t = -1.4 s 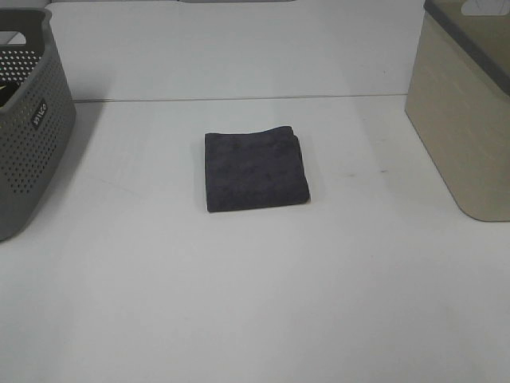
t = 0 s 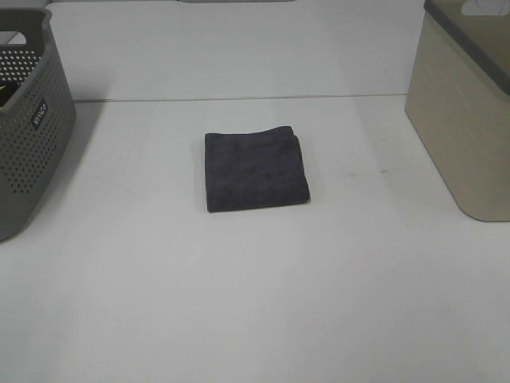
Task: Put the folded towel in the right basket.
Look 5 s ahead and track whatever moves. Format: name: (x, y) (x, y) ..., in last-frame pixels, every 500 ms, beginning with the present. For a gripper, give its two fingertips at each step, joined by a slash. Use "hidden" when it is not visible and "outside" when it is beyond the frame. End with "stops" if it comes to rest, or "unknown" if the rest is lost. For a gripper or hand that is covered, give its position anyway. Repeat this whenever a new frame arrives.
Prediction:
black robot gripper: outside outside outside outside outside outside outside (430, 5)/(486, 20) (350, 35)/(402, 45) (297, 96)/(341, 103) (287, 134)/(327, 143)

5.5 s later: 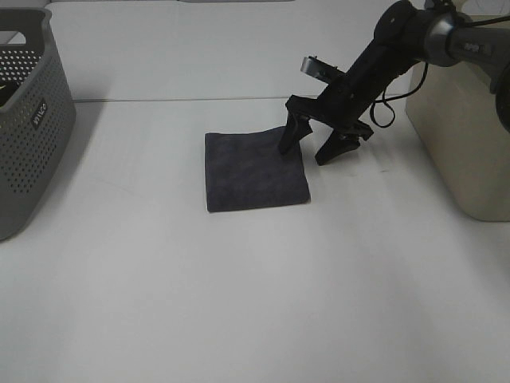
dark gray folded towel: (256, 170) (245, 172) (244, 168) (294, 93) (375, 22) (454, 2) hidden hidden hidden hidden hidden
black robot gripper: (282, 152)/(320, 164) (273, 162)/(293, 164) (273, 153)/(284, 151) (283, 77)/(293, 76) outside outside outside outside outside outside outside

